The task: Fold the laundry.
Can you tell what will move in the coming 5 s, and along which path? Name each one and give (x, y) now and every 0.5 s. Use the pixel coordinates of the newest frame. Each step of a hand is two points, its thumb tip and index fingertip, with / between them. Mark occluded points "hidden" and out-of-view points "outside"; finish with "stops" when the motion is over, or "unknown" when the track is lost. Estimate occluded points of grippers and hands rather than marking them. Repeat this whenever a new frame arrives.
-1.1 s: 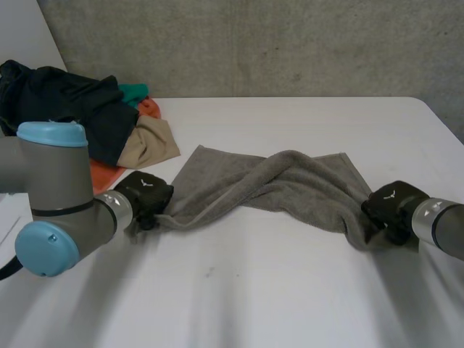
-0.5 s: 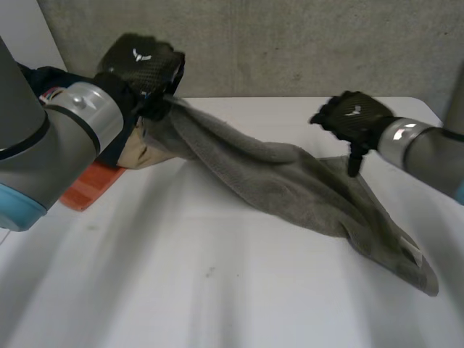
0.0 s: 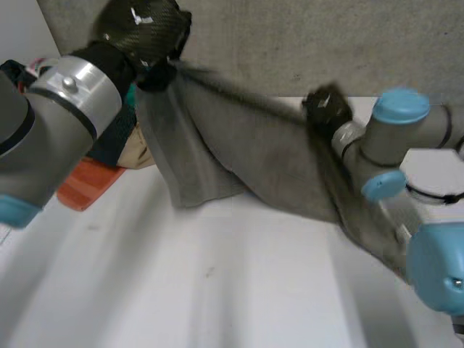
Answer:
gray towel: (262, 159) (238, 102) (270, 173) (270, 171) (270, 169) (271, 172) (274, 156) (279, 111) (284, 67) (275, 109) (287, 221)
left robot hand: (168, 73)/(176, 62) (144, 85)/(152, 75) (162, 181)/(170, 170) (155, 180)/(164, 169) (152, 177)/(160, 166) (154, 183)/(163, 172) (155, 187)/(165, 175) outside outside (125, 123)/(136, 110) (130, 261)/(147, 249)
right robot hand: (316, 135)/(307, 122) (357, 102)/(345, 88) (354, 193)/(330, 159) (369, 174)/(343, 151) (370, 175)/(354, 158) (374, 188)/(355, 165) (390, 167)/(373, 143) (425, 93)/(414, 76) (460, 20)/(455, 9) (428, 117)/(418, 102) (451, 233)/(437, 220)

